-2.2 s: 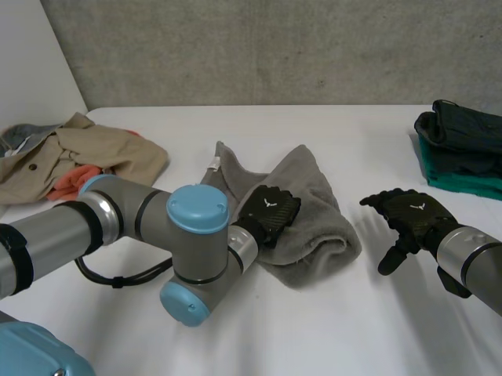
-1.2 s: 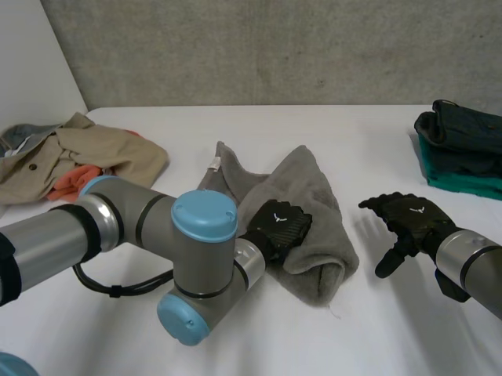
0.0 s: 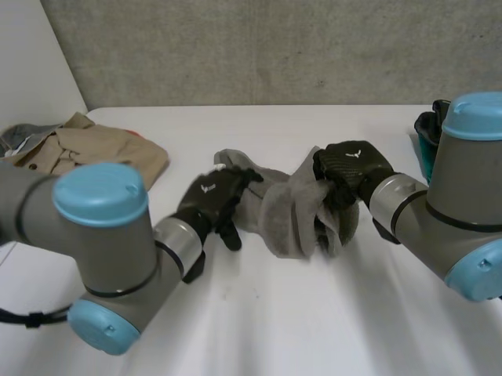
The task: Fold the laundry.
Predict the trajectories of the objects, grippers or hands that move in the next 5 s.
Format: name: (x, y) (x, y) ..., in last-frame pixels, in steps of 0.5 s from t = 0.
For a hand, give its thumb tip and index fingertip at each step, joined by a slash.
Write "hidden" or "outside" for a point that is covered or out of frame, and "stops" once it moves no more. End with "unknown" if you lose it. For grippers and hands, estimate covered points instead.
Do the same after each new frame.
grey towel: (287, 202) (284, 206) (277, 197) (261, 181) (280, 165) (326, 159) (319, 174) (312, 188) (308, 197) stops
left robot hand: (236, 248)/(262, 179) (277, 253)/(291, 204) (263, 202)/(276, 170) (238, 145)/(257, 114) (205, 144)/(226, 113) (157, 175)/(176, 154) (171, 195)/(191, 172) (186, 214)/(207, 190) (195, 225)/(216, 200) (196, 225)/(216, 200) (191, 230)/(214, 203)
right robot hand: (329, 205)/(317, 177) (318, 218)/(308, 191) (345, 243)/(333, 199) (332, 252)/(325, 207) (321, 189)/(319, 164) (403, 137)/(384, 105) (402, 174)/(381, 132) (402, 212)/(378, 159) (400, 228)/(376, 176) (397, 212)/(376, 179) (403, 203)/(386, 184)

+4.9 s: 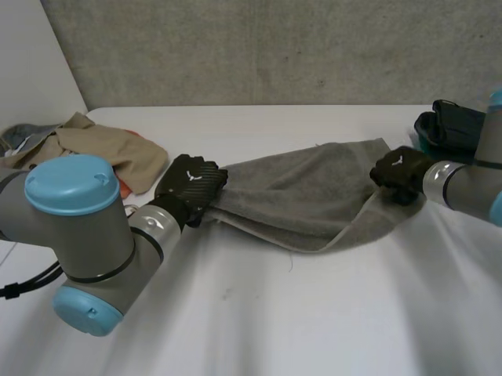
grey towel: (311, 197) (306, 202) (304, 203) (302, 184) (312, 215) (289, 39) (292, 159) (298, 256) (308, 236) (307, 232) (306, 232)
left robot hand: (196, 224)/(217, 200) (172, 254)/(203, 215) (158, 255)/(187, 220) (137, 191)/(158, 172) (123, 164)/(145, 146) outside (173, 182)/(190, 164) (125, 310)/(147, 293) (169, 219)/(185, 205) (178, 188)/(202, 156) (176, 212)/(212, 153)
right robot hand: (395, 200)/(375, 181) (436, 214)/(430, 195) (434, 224)/(427, 204) (480, 174)/(471, 152) (487, 153)/(470, 130) outside (424, 163)/(414, 146) (494, 265)/(472, 244) (458, 214)/(442, 195) (455, 192)/(426, 137) (449, 258)/(429, 214)

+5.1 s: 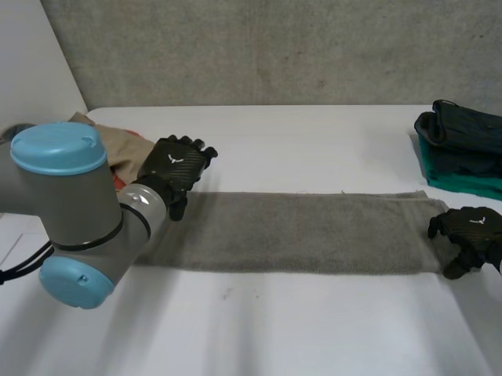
grey towel: (306, 232) (320, 235) (311, 241) (282, 243) (273, 243) (263, 249) (265, 255) (261, 255) (258, 255) (253, 246) (250, 225)
left robot hand: (176, 219)/(214, 154) (165, 212)/(203, 144) (152, 209)/(191, 135) (174, 216)/(216, 142) (179, 215)/(224, 138) (199, 224)/(236, 143) (232, 294)/(261, 221) (253, 270)/(307, 203) (273, 246)/(352, 185) (277, 240)/(362, 182) (276, 232)/(359, 177)
right robot hand: (447, 275)/(431, 236) (459, 220)/(443, 197) (340, 206)/(318, 178) (305, 260)/(286, 232) (301, 258)/(283, 231) (275, 244)/(255, 187) (293, 277)/(269, 212) (290, 286)/(261, 223) (288, 294)/(252, 234) (282, 284)/(252, 231) (278, 261)/(252, 220)

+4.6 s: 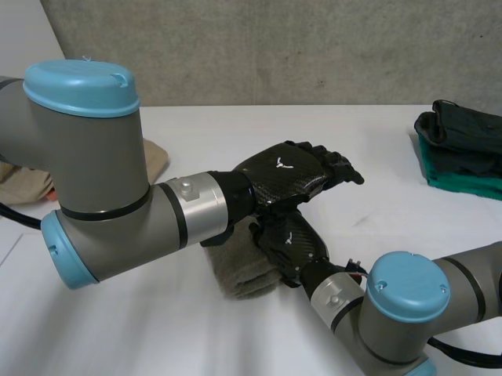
grey towel: (251, 243) (249, 221) (395, 123) (478, 90) (472, 128) stops
khaki shorts: (78, 158) (78, 158) (78, 158) (78, 158) (78, 158) (87, 155) (110, 146) (132, 138) (212, 188) (255, 226) (235, 207)
left robot hand: (277, 240)/(362, 183) (275, 230)/(358, 175) (262, 199)/(341, 131) (255, 188)/(331, 113) (260, 195)/(339, 120) (244, 176)/(318, 106) (190, 139)/(240, 88) (135, 102)/(163, 70) (199, 143)/(248, 90) (210, 227)/(258, 152) (156, 203)/(183, 148)
right robot hand: (281, 280)/(253, 230) (277, 256)/(252, 218) outside outside (500, 137)/(489, 115) outside outside (391, 227)/(360, 157) (400, 216)/(373, 144) (368, 222)/(335, 157) (335, 224)/(303, 160)

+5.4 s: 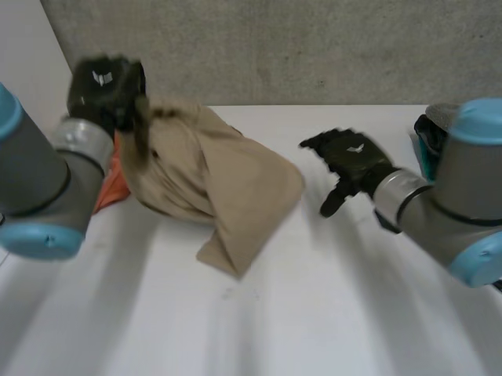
khaki shorts: (212, 179) (236, 193) (260, 208) (257, 208) (262, 194) (285, 148) (283, 83) (268, 146) (259, 186) (262, 216) (268, 246)
left robot hand: (125, 129)/(142, 103) (142, 150)/(169, 95) (158, 172)/(197, 87) (162, 242)/(185, 185) (191, 199)/(204, 154) (169, 105)/(190, 72) outside (198, 210)/(217, 185) (164, 239)/(198, 192) (150, 269)/(182, 229) (141, 297)/(169, 272)
right robot hand: (324, 215)/(300, 145) (342, 210)/(315, 137) (360, 205)/(329, 129) (270, 223)/(245, 186) (300, 183)/(275, 148) (389, 109)/(366, 69) outside (351, 177)/(336, 154) (356, 222)/(342, 197) (369, 254)/(349, 228) (383, 281)/(356, 254)

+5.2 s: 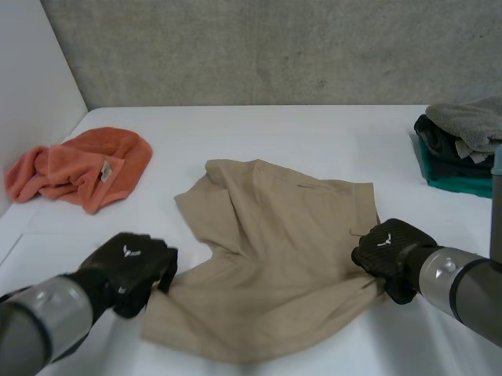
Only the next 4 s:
khaki shorts: (271, 258) (309, 117) (322, 149) (325, 155) (317, 162) (308, 158) (295, 207) (292, 219) (293, 219)
left robot hand: (138, 309)/(164, 290) outside (184, 133)/(195, 85) (255, 253)/(266, 210) (271, 216)/(262, 173) (222, 151)/(225, 125) (191, 178)/(208, 144) (194, 229)/(215, 197) (205, 280)/(227, 253)
right robot hand: (389, 292)/(359, 265) outside (364, 90)/(352, 60) (336, 110)/(322, 74) (319, 123)/(303, 84) (344, 125)/(330, 85) (356, 186)/(342, 158) (359, 213)/(345, 187) (363, 227)/(349, 201)

